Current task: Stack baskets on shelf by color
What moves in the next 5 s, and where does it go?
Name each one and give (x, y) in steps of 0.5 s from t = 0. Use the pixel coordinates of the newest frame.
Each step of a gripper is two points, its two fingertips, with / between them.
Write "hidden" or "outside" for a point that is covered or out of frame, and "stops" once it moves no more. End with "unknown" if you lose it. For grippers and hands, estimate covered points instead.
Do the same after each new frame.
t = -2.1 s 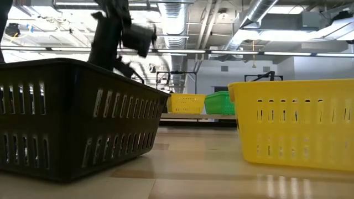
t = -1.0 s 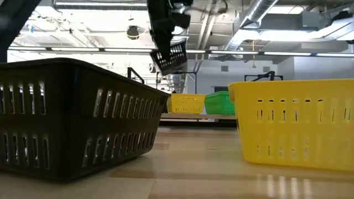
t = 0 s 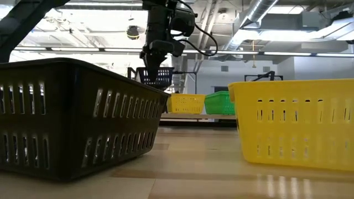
black plastic basket: (155, 79) (150, 78) (150, 83) (150, 89) (152, 91) (152, 98) (152, 102) stops
robot's left gripper: (151, 81)/(151, 81) (147, 81)/(147, 81) (145, 81)/(145, 81) (143, 93)/(143, 93) (147, 94)/(147, 94) (148, 90)/(148, 92) (171, 49)/(176, 45) (156, 3)/outside outside (99, 41)/(97, 39) (106, 86)/(94, 76)

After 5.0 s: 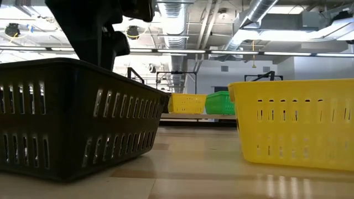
black plastic basket: (75, 116) (75, 116) (75, 116) (75, 116) (95, 120) (164, 48) (149, 32) (146, 20) (167, 43) (168, 52) (163, 58)
robot's left gripper: (106, 86)/(94, 76) (108, 86)/(89, 78) (94, 86)/(73, 76) (88, 123)/(65, 123) (85, 130)/(85, 130) (157, 51)/(157, 51) (128, 36)/(128, 36) (131, 26)/(131, 26) (160, 44)/(160, 44) (141, 69)/(141, 69) (145, 64)/(145, 64)

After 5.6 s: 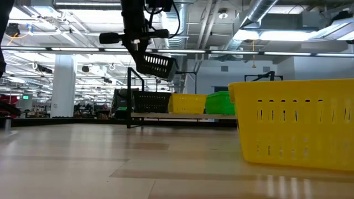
black plastic basket: (157, 66) (157, 79) (158, 80) (160, 65) (159, 64) (159, 55) (138, 43) hidden hidden hidden hidden
robot's left gripper: (140, 68)/(140, 68) (140, 84)/(140, 84) (141, 85)/(141, 85) (139, 62)/(139, 62) (142, 65)/(142, 65) (141, 54)/(141, 54) (115, 42)/(115, 42) outside outside stops
robot's right gripper: outside outside outside outside outside outside outside (217, 10)/(217, 10) (223, 68)/(223, 68) (230, 87)/(230, 87) (225, 91)/(225, 91)

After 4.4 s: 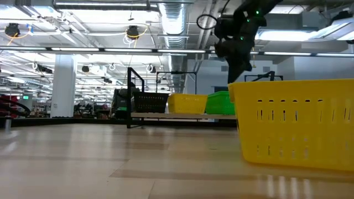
yellow plastic basket: (187, 103) (187, 103) (187, 103) (188, 103) (190, 104) (191, 104) (191, 104) (191, 104) (195, 104) stops
green plastic basket: (224, 103) (225, 103) (225, 103) (226, 103) (229, 103) (230, 103) stops
robot's right gripper: (229, 83)/(229, 83) (222, 89)/(222, 89) (231, 98)/(231, 98) (232, 106)/(232, 106) (239, 98)/(239, 98) (208, 79)/(208, 79) (191, 87)/(191, 87) (197, 101)/(197, 101) (207, 98)/(207, 98) (184, 74)/(184, 74) (172, 68)/(172, 68)

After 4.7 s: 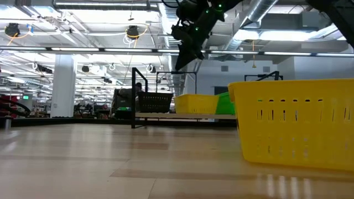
black plastic basket: hidden hidden hidden hidden hidden hidden hidden (148, 8) (153, 13) (163, 22) (172, 30)
robot's left gripper: outside outside outside outside outside outside outside (117, 3)/(117, 3) (128, 26)/(128, 26) (182, 35)/(182, 35) (158, 43)/(158, 43)
robot's right gripper: (176, 68)/(176, 68) (166, 76)/(166, 76) (159, 91)/(159, 91) (167, 84)/(167, 84) (167, 77)/(168, 78) (207, 58)/(208, 59) (225, 86)/(225, 86) (232, 41)/(232, 41) (247, 7)/(247, 7) (244, 9)/(244, 9) (254, 14)/(254, 14)

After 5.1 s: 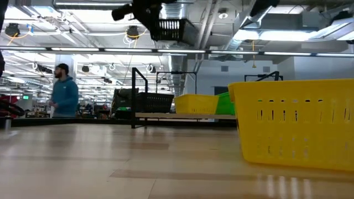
black plastic basket: (174, 32) (145, 6) hidden hidden hidden hidden hidden hidden (147, 3) (151, 24) (157, 50)
robot's left gripper: (157, 37)/(157, 37) (123, 15)/(123, 15) outside outside outside outside outside outside (127, 3)/(127, 3) (179, 37)/(179, 37) (160, 58)/(160, 58)
robot's right gripper: (250, 15)/(250, 15) (206, 35)/(206, 35) (166, 67)/(166, 68) (160, 90)/(160, 90) (158, 80)/(158, 80) (161, 86)/(161, 86) (161, 102)/(161, 102) (162, 88)/(162, 88) (191, 2)/(191, 2) outside outside

